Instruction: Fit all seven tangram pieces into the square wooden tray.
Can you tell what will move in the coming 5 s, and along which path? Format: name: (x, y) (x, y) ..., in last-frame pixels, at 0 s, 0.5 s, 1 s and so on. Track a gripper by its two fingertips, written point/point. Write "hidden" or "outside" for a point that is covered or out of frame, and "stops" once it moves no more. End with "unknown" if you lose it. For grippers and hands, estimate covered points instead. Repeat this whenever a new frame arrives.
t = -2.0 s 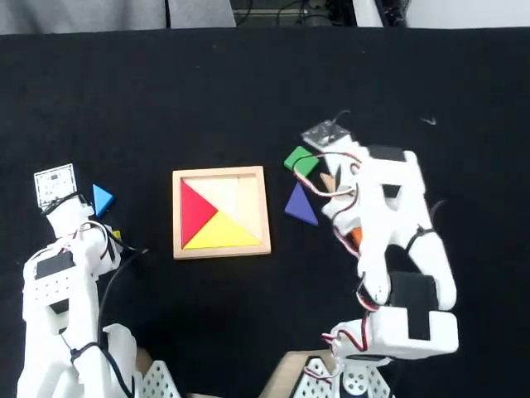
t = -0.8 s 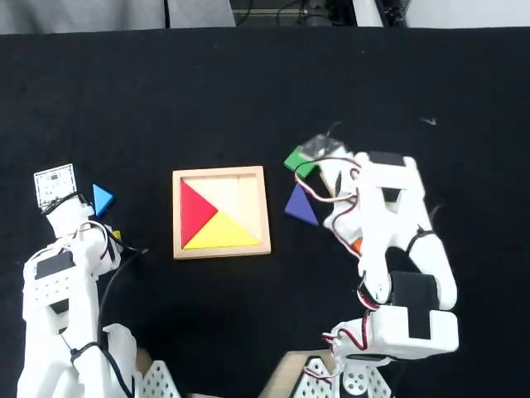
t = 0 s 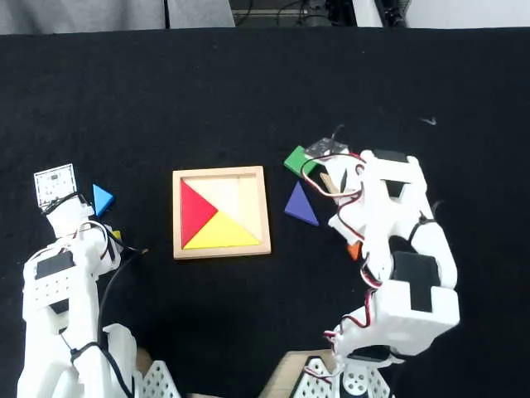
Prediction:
orange parallelogram: (359, 235) (359, 235) (359, 235) (359, 235) (359, 235) (360, 228) (362, 220) (363, 215) hidden hidden (364, 212)
right gripper: (350, 239)/(373, 222) (349, 247)/(371, 231) (347, 238)/(369, 221) (347, 233)/(369, 215) (349, 230)/(371, 212) (353, 228)/(372, 211) (357, 227)/(374, 210) (359, 225)/(375, 209) (358, 225)/(373, 209) (358, 223)/(373, 208) (358, 217)/(374, 203)

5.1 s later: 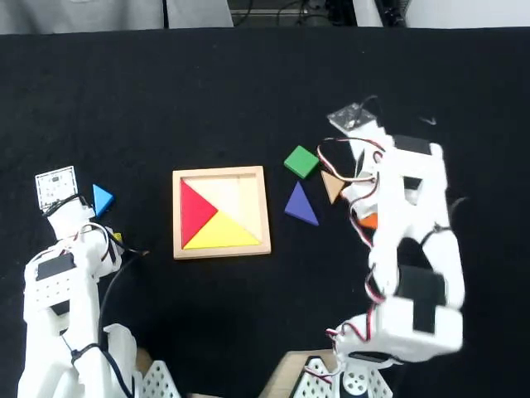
orange parallelogram: (364, 212) (321, 219) (277, 225) (260, 226) (252, 223) (248, 217) (244, 211) (244, 211) (247, 215) (250, 222) (250, 222)
right gripper: (358, 216)/(374, 202) (313, 218)/(331, 209) (268, 220)/(288, 216) (252, 219)/(272, 215) (244, 220)/(264, 215) (239, 214)/(259, 208) (233, 190)/(254, 182) (226, 189)/(244, 181) (228, 196)/(244, 188) (234, 201)/(250, 194) (245, 182)/(261, 176)

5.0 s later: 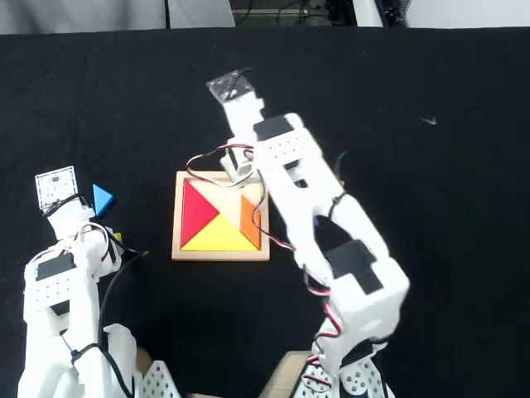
purple triangle: (300, 206) (300, 206) (300, 206) (300, 206) hidden hidden (293, 209) (291, 210) (303, 229) (306, 235) (306, 235)
right gripper: (245, 182)/(261, 176) (348, 201)/(364, 197) (344, 218)/(361, 212) (316, 210)/(335, 202) (291, 224)/(315, 212) (286, 227)/(309, 214) (284, 209)/(306, 198) (277, 202)/(298, 192) (290, 223)/(311, 213) (306, 233)/(327, 225) (323, 222)/(344, 218)

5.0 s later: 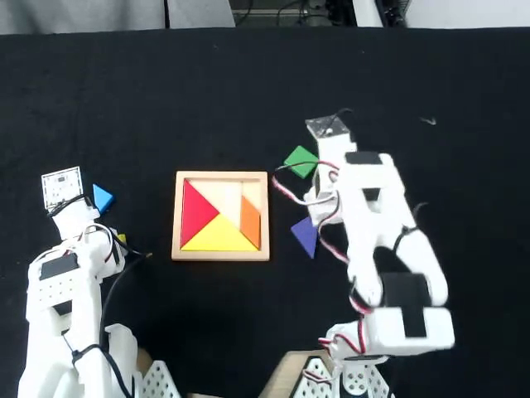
purple triangle: (306, 235) (306, 233) (301, 231) hidden hidden hidden (295, 234) (293, 234) hidden hidden hidden
right gripper: (323, 222)/(344, 218) (321, 213)/(342, 209) (296, 219)/(317, 211) (292, 247)/(315, 235) (286, 253)/(309, 240) (284, 253)/(307, 240) (287, 240)/(310, 228) (277, 227)/(301, 215) (281, 246)/(304, 231) (292, 263)/(313, 245) (298, 266)/(317, 247)

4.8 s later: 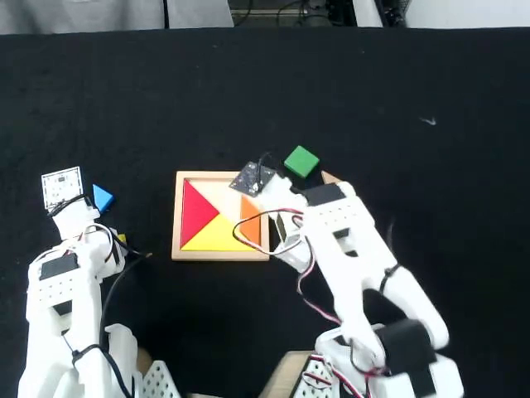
right gripper: (298, 266)/(317, 247) (297, 266)/(316, 246) (296, 266)/(315, 246) (295, 265)/(314, 245) (294, 263)/(313, 243) (295, 261)/(314, 242) (290, 268)/(309, 249) (288, 267)/(307, 248) (282, 265)/(301, 247) (277, 262)/(296, 245) (273, 255)/(293, 238)

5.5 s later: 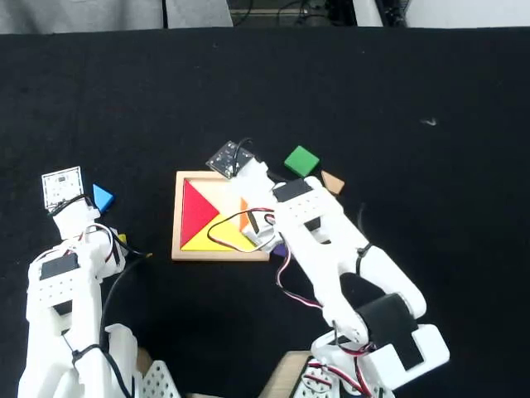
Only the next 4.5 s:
right gripper: (270, 249)/(291, 232) (280, 257)/(300, 239) (290, 265)/(310, 247) (296, 272)/(315, 253) (298, 277)/(316, 258) (298, 278)/(316, 259) (296, 280)/(314, 261) (292, 276)/(311, 257) (281, 273)/(300, 255) (285, 271)/(305, 253)

